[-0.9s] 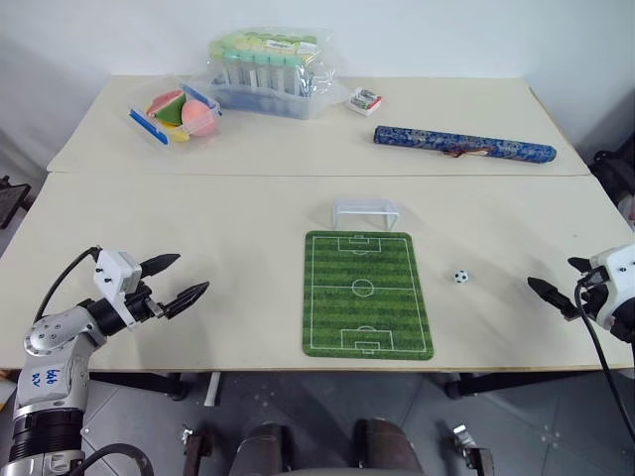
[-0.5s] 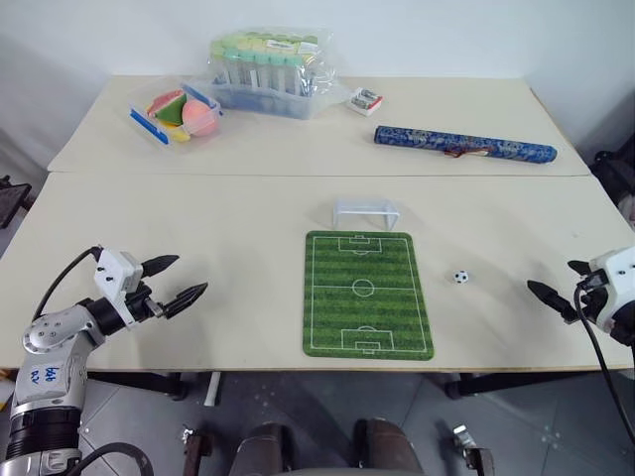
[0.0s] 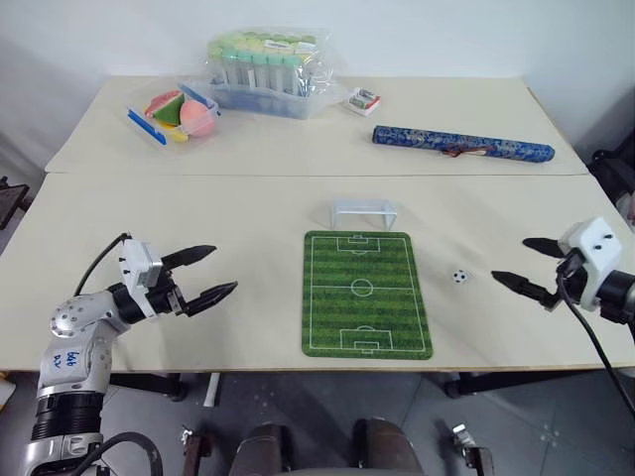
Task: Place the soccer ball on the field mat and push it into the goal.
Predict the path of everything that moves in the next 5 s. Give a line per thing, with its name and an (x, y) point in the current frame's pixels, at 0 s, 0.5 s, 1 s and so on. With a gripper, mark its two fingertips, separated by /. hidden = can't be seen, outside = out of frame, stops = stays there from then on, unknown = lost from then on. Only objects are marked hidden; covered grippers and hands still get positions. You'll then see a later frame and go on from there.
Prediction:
small black-and-white soccer ball: (461, 277) (461, 277) (459, 277) (396, 309) (373, 327) hidden hidden hidden (360, 322) hidden (353, 209)
left gripper: (217, 247)/(238, 283) (253, 263)/(264, 307) (255, 268)/(263, 314) (251, 279)/(257, 327) (241, 291)/(247, 341) (241, 291)/(247, 342) (244, 287)/(250, 337) (247, 284)/(253, 333) (246, 284)/(252, 333) (247, 265)/(254, 311) (220, 234)/(238, 271)
right gripper: (522, 241)/(491, 272) (456, 256)/(442, 290) (447, 268)/(442, 285) (383, 302)/(384, 320) (360, 321)/(364, 338) (355, 326)/(358, 340) (356, 328)/(358, 338) (357, 330)/(359, 337) (353, 333)/(354, 337) (391, 236)/(392, 241) (463, 243)/(451, 272)

